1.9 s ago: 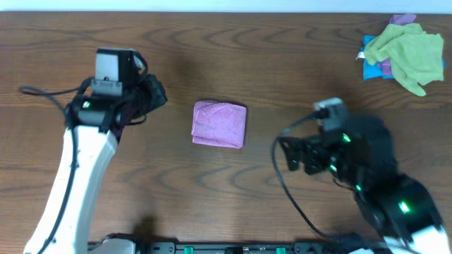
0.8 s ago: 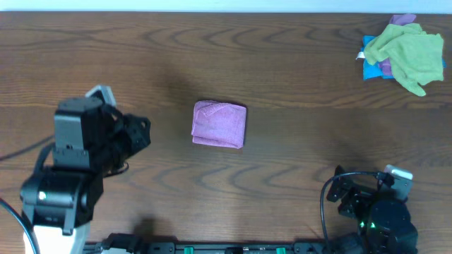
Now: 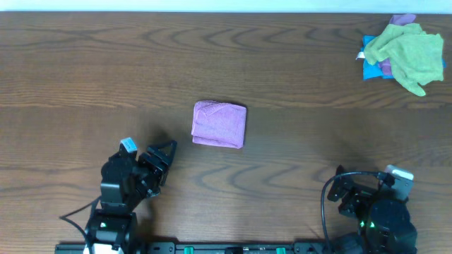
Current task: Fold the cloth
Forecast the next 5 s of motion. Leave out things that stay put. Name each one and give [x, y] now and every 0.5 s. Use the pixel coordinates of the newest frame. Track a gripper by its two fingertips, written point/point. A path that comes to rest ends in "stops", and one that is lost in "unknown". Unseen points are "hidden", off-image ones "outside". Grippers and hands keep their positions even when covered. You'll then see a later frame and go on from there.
folded purple cloth: [219, 124] [219, 124] [219, 124] [219, 124] [220, 124] [221, 123] [224, 121] [223, 121] [208, 123] [178, 129] [148, 134]
robot's left gripper: [170, 157]/[175, 142] [172, 156]/[174, 136] [185, 146]/[188, 124] [195, 144]/[201, 123] [200, 146]/[207, 126] [197, 143]/[206, 125] [201, 134]/[206, 122] [204, 128]/[204, 128] [190, 127]/[190, 127] [156, 132]/[156, 131] [128, 136]/[129, 136]

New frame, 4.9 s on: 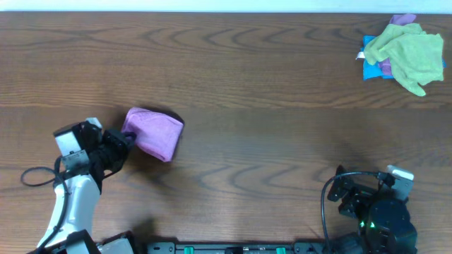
folded purple cloth: [153, 133] [128, 135] [114, 138] [111, 141] stops
robot's left gripper: [133, 136]/[133, 135] [108, 141]/[109, 141] [94, 148]/[95, 147] [91, 161]/[100, 134] [93, 134]/[107, 110] [109, 81]/[134, 67] [96, 66]/[126, 57] [101, 80]/[140, 81] [104, 138]/[143, 138] [111, 164]/[149, 165] [117, 182]/[152, 183]

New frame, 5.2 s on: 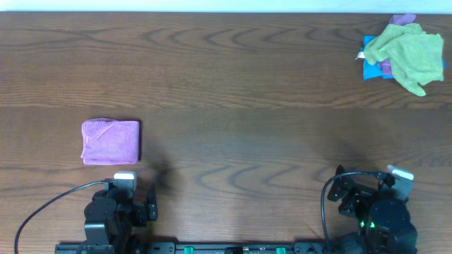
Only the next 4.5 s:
robot's right gripper: [339, 167]/[378, 179] [339, 167]/[378, 179] [339, 167]/[378, 179] [341, 165]/[381, 175] [322, 175]/[361, 175] [313, 180]/[350, 177] stops

